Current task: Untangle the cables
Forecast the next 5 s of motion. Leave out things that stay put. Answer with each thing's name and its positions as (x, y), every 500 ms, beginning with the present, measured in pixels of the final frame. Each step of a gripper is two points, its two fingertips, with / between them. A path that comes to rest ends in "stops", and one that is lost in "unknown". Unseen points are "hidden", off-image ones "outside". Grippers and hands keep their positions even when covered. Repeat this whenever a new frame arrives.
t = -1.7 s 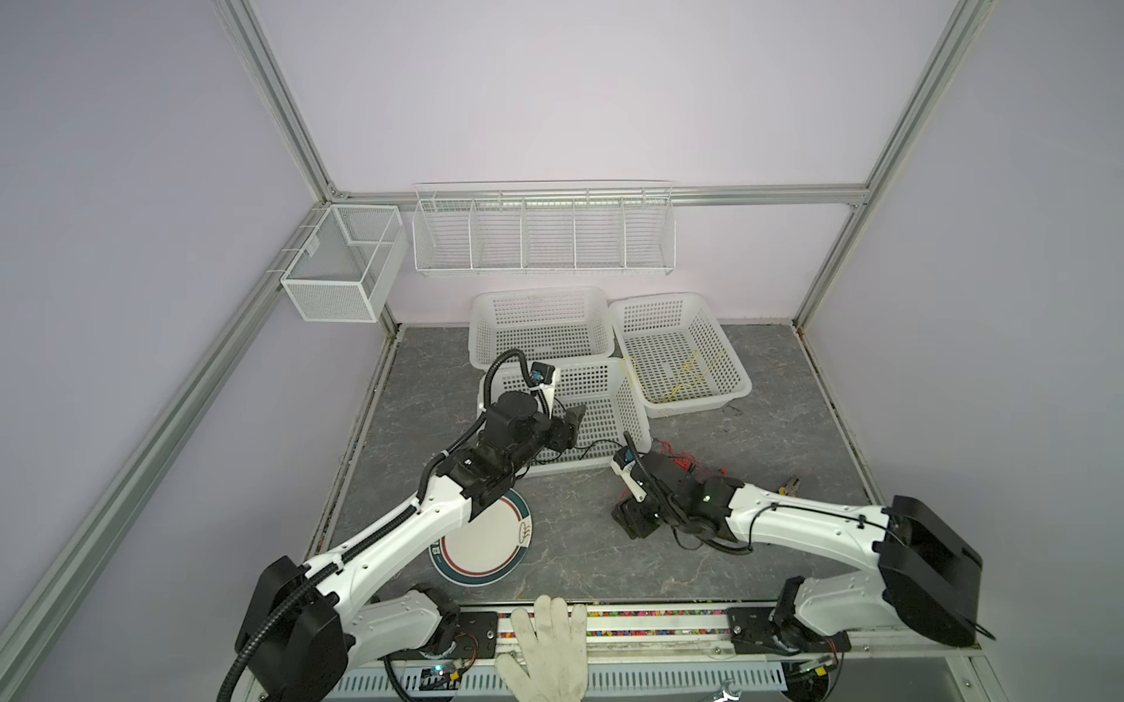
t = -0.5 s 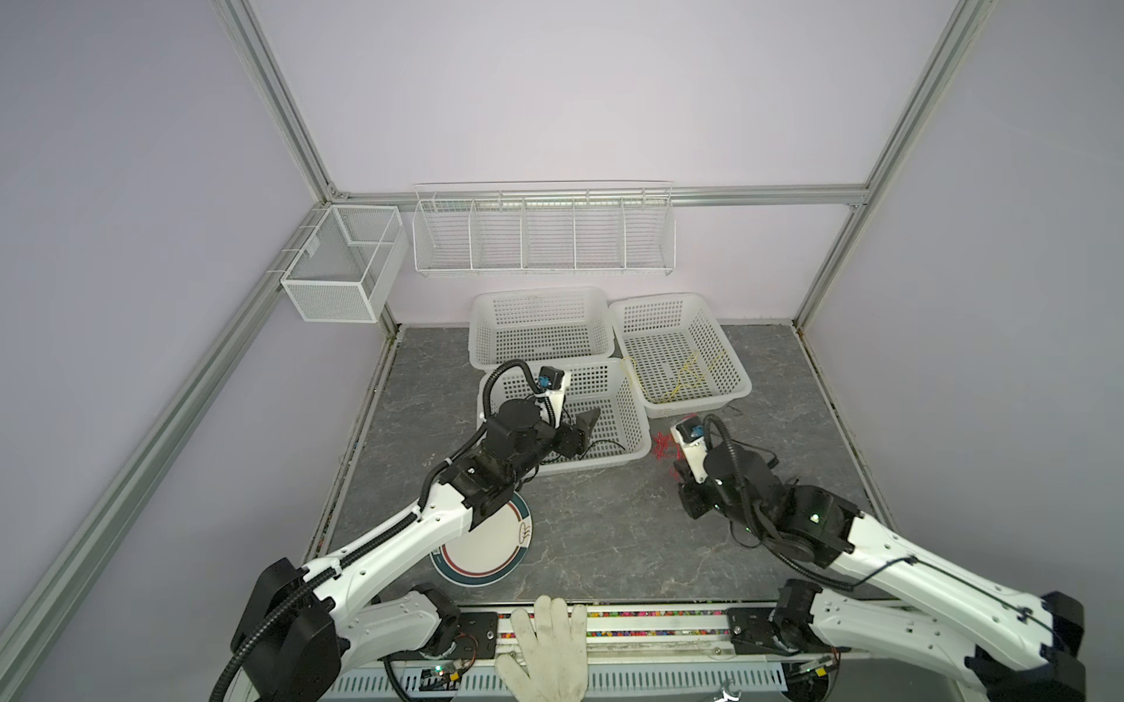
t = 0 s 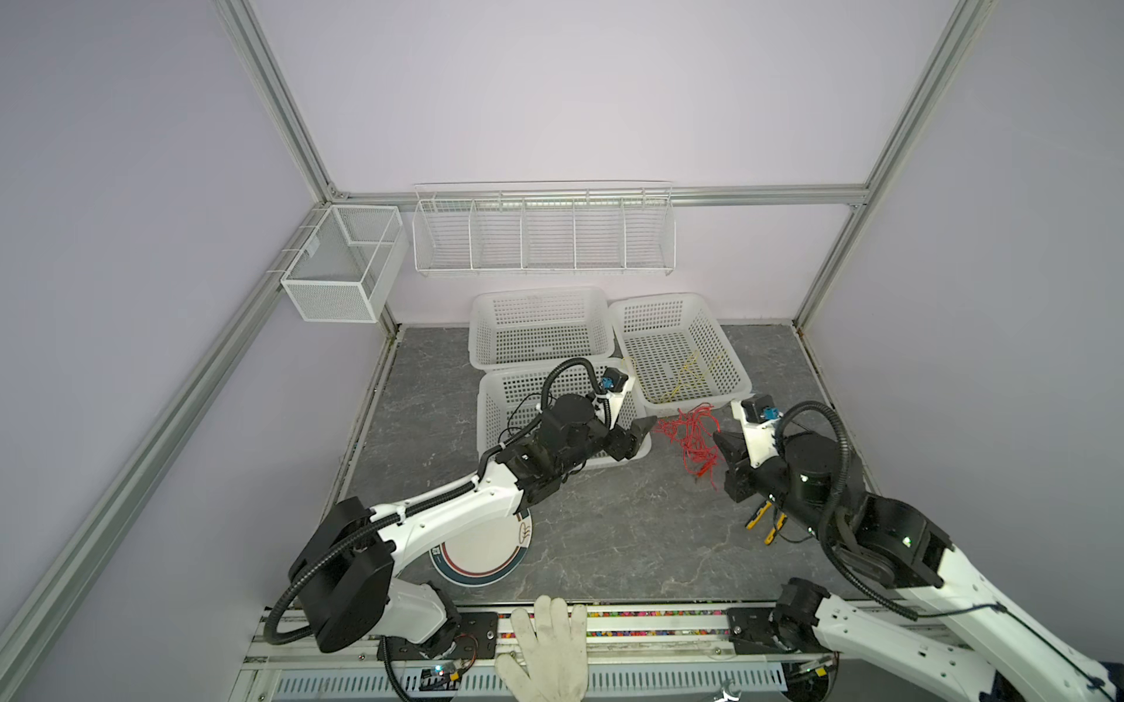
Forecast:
red cable: (692, 439) (701, 449) (706, 454) (705, 453) (704, 455) (705, 458) (703, 459) (707, 463) (706, 463) (697, 462) (686, 469)
red cable: (692, 439) (702, 446) (707, 451) (706, 449) (706, 452) (707, 455) (705, 455) (708, 459) (706, 459) (697, 458) (688, 462)
red cable: (696, 441) (705, 448) (711, 452) (710, 451) (710, 454) (711, 457) (708, 457) (711, 461) (710, 461) (703, 457) (697, 457)
robot's left gripper: (625, 398)/(654, 419) (661, 413)/(687, 439) (660, 407)/(687, 434) (656, 415)/(686, 448) (654, 420)/(682, 450) (659, 428)/(678, 447) (674, 434)/(687, 450) (678, 441)/(685, 449) (687, 443)/(688, 444) (684, 437)/(685, 439) (683, 451)/(684, 452)
robot's right gripper: (715, 434)/(717, 433) (729, 437)/(731, 436) (740, 439)/(742, 438) (741, 439)/(743, 438) (746, 441)/(748, 441) (747, 444)/(748, 443) (738, 442)/(740, 441) (741, 438)/(744, 437) (739, 426)/(743, 424) (743, 425)/(744, 426) (722, 419)/(724, 419)

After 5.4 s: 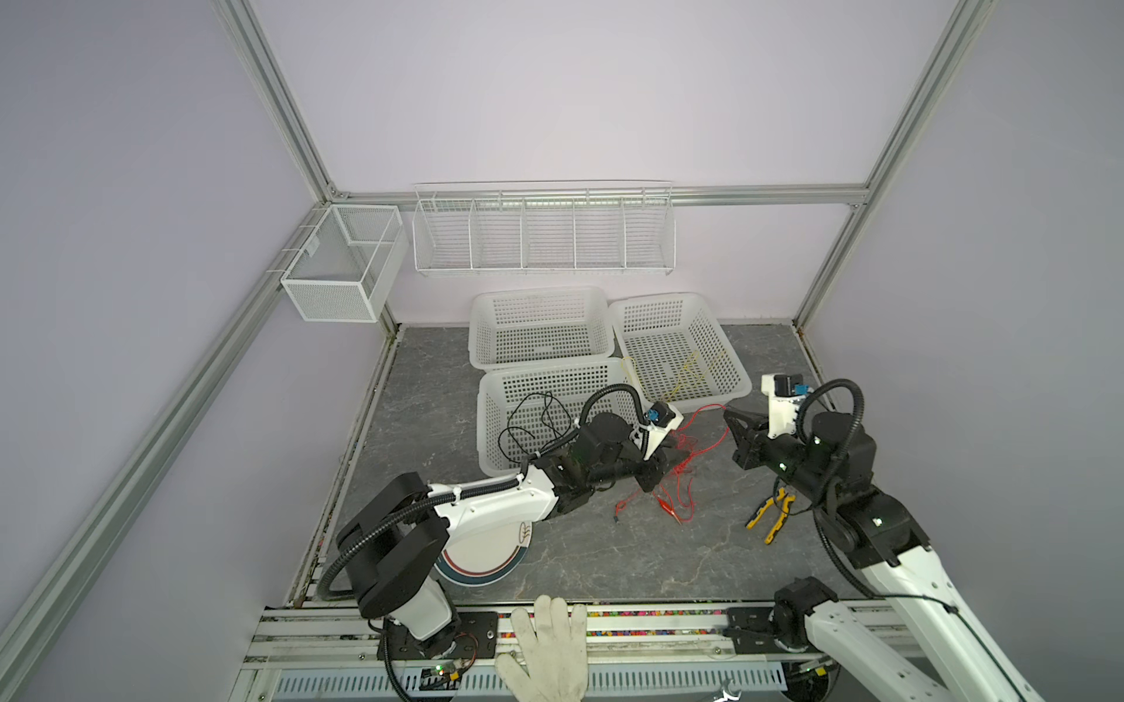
red cable: (678, 474) (686, 478) (692, 481) (692, 481) (691, 481) (686, 483) (682, 485) (671, 470) (669, 448) (665, 427) (636, 412)
red cable: (681, 465) (689, 470) (696, 474) (696, 474) (695, 474) (691, 475) (688, 475) (680, 469) (691, 453) (703, 448) (707, 445)
red cable: (692, 458) (703, 469) (711, 477) (711, 477) (710, 478) (705, 479) (699, 480) (686, 475) (698, 458) (713, 464) (717, 474)
robot's left gripper: (678, 443)/(687, 454) (647, 433)/(669, 457) (638, 443)/(657, 469) (655, 439)/(672, 467) (654, 463)/(670, 490) (670, 482)/(678, 494) (677, 479)/(678, 481) (658, 436)/(659, 438) (616, 399)/(618, 400) (594, 392)/(595, 394) (508, 361)/(510, 362)
robot's right gripper: (725, 413)/(727, 412) (737, 421)/(738, 420) (740, 422)/(741, 421) (740, 420)/(741, 420) (743, 416)/(744, 415) (743, 413)/(745, 413) (732, 418)/(733, 418) (746, 441)/(748, 441) (775, 452)/(777, 453) (785, 460)/(787, 461) (791, 462)/(793, 463)

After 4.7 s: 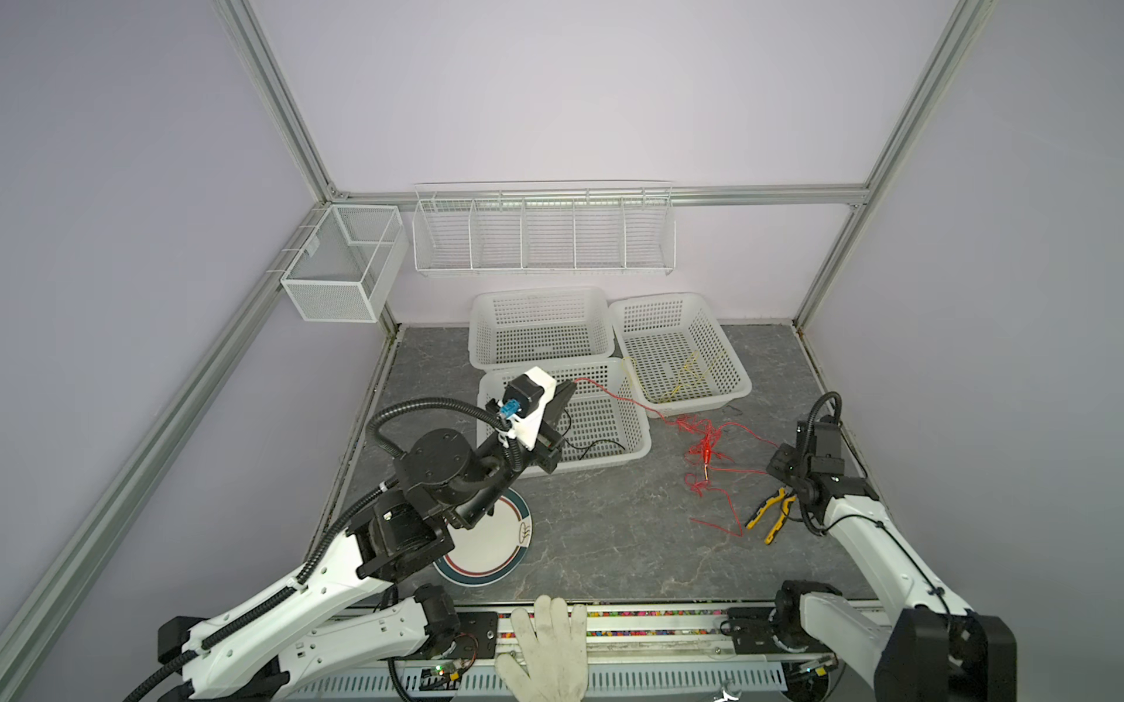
red cable: (662, 419) (618, 407) (606, 408) (612, 442) (607, 446) (613, 444) (604, 434) (589, 416) (579, 374) (565, 305) (545, 294)
red cable: (706, 448) (707, 444) (703, 444) (685, 457) (659, 457) (644, 465) stops
robot's left gripper: (570, 382)/(572, 383) (477, 358)/(479, 358) (485, 355)/(487, 356) (570, 361)/(572, 362) (597, 367)/(599, 368) (596, 374)/(598, 375) (574, 370)/(576, 371) (550, 357)/(551, 359) (553, 305)/(555, 306) (544, 225)/(547, 226) (522, 188)/(524, 188)
robot's right gripper: (790, 463)/(792, 464) (793, 463)/(795, 464) (778, 457)/(780, 458) (745, 435)/(748, 437) (702, 440)/(705, 440) (666, 454)/(683, 451) (651, 457)/(676, 450) stops

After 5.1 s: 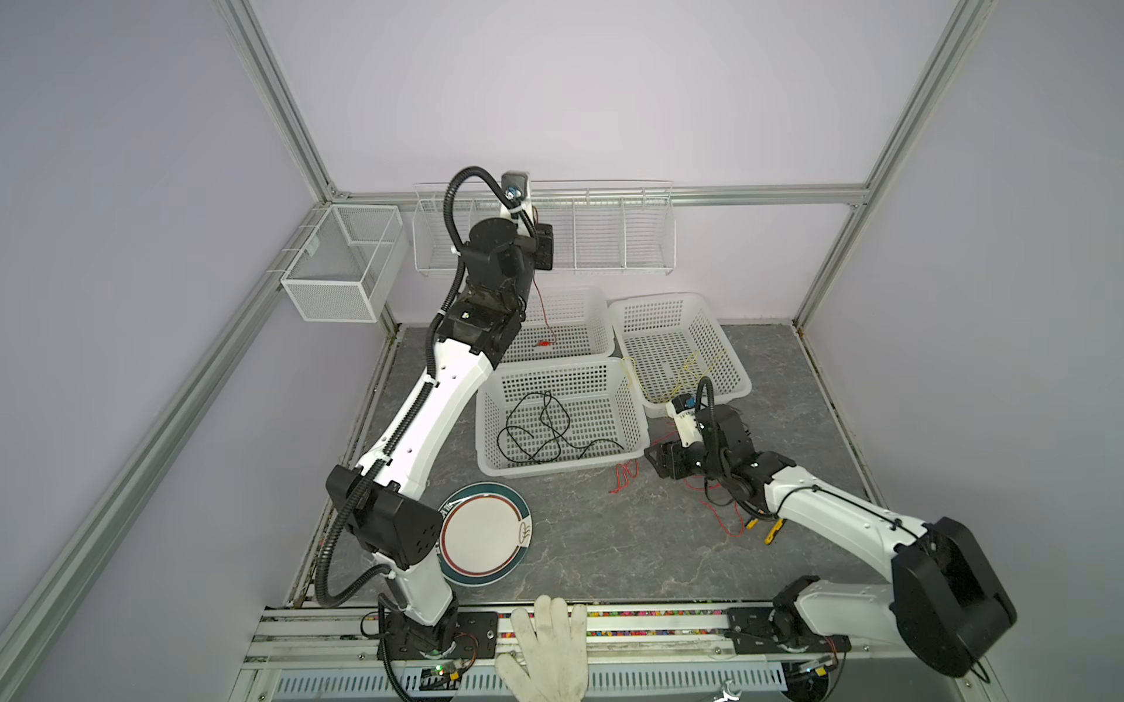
red cable: (541, 295) (551, 344) (555, 347) hidden hidden hidden (553, 351) stops
robot's left gripper: (530, 211)/(532, 211) (543, 295)/(544, 295) (550, 306)/(552, 307) (563, 309)/(565, 309) (560, 320)/(574, 329) (570, 323)/(590, 336) (584, 353)/(609, 369) (566, 370)/(594, 384) stops
robot's right gripper: (645, 452)/(672, 445) (642, 451)/(668, 444) (647, 452)/(674, 445) (652, 452)/(680, 444) (656, 454)/(686, 446) (665, 460)/(696, 454) (662, 440)/(695, 438) (665, 444)/(695, 435) (661, 458)/(685, 437) (656, 448)/(671, 430) (658, 436)/(660, 432)

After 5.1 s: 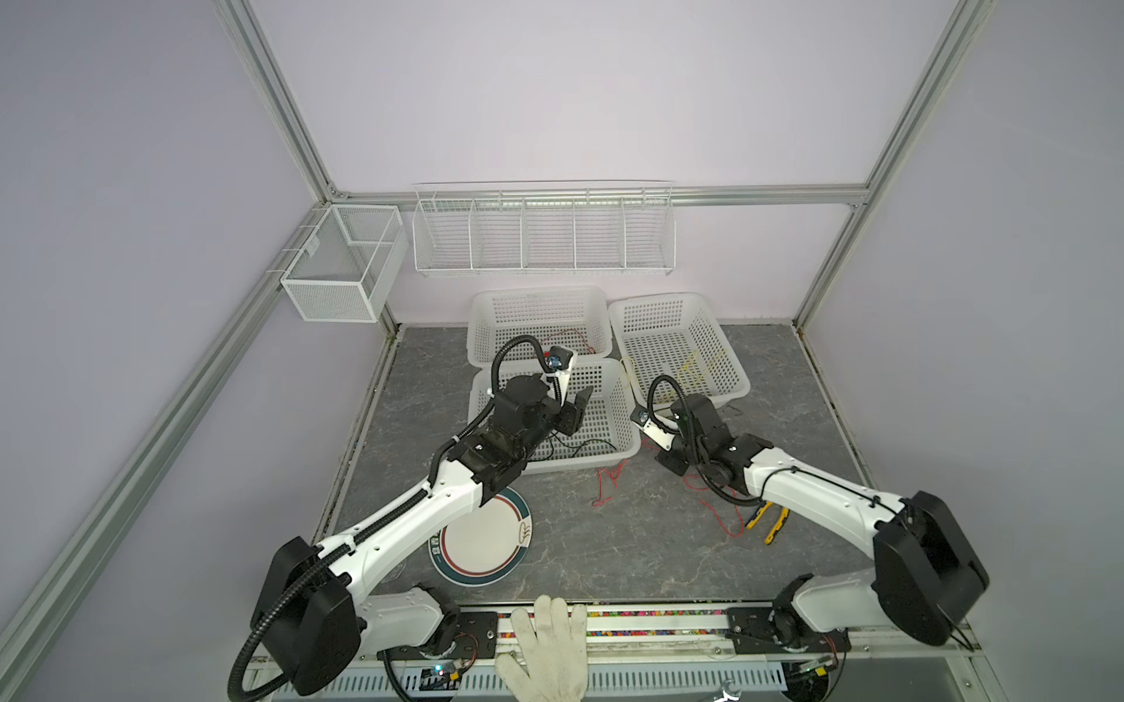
white perforated basket: (555, 414) (535, 419) stops
red cable: (622, 470) (616, 474) (615, 477) (610, 475) (602, 444) (577, 372) (570, 340) (567, 347) (562, 352) stops
robot's left gripper: (562, 376)/(590, 389) (576, 387)/(602, 404) (620, 415)/(641, 440) (643, 437)/(644, 438) (630, 410)/(631, 411) (572, 350)/(573, 351) (553, 308)/(555, 309) (563, 301)/(563, 302) (554, 322)/(555, 323) (535, 318)/(564, 342) (559, 303)/(594, 330)
robot's right gripper: (658, 438)/(659, 436) (660, 439)/(661, 437) (666, 436)/(667, 434) (664, 435)/(665, 433) (654, 431)/(669, 412) (676, 420)/(708, 393) (672, 436)/(702, 411) (670, 441)/(699, 416) (668, 444)/(696, 420) (667, 445)/(694, 421) (672, 439)/(705, 420)

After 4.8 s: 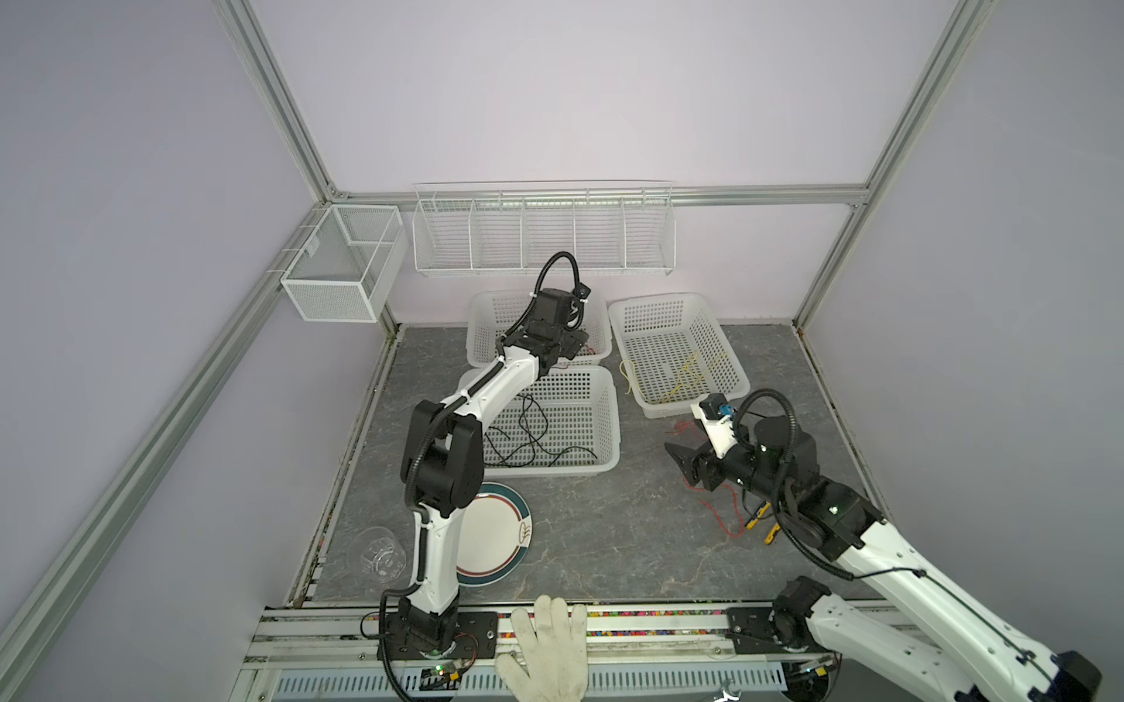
red cable: (713, 477) (713, 477) (713, 477) (713, 477) (701, 479) (692, 432) (687, 420) (683, 417) (682, 412) (666, 386) (589, 355)
robot's left gripper: (543, 309)/(576, 333) (584, 323)/(621, 351) (597, 366)/(635, 392) (592, 373)/(630, 397) (589, 379)/(627, 402) (602, 392)/(635, 423) (652, 423)/(677, 465) (666, 421)/(681, 439) (674, 428)/(675, 429) (640, 412)/(641, 412) (580, 386)/(581, 386)
robot's right gripper: (666, 445)/(695, 422) (713, 429)/(752, 428) (706, 467)/(732, 470) (694, 507)/(714, 507) (682, 485)/(683, 484) (681, 429)/(683, 429) (676, 414)/(677, 414) (671, 407)/(672, 407) (670, 405)/(671, 405) (666, 407)/(687, 402) (679, 416)/(709, 410)

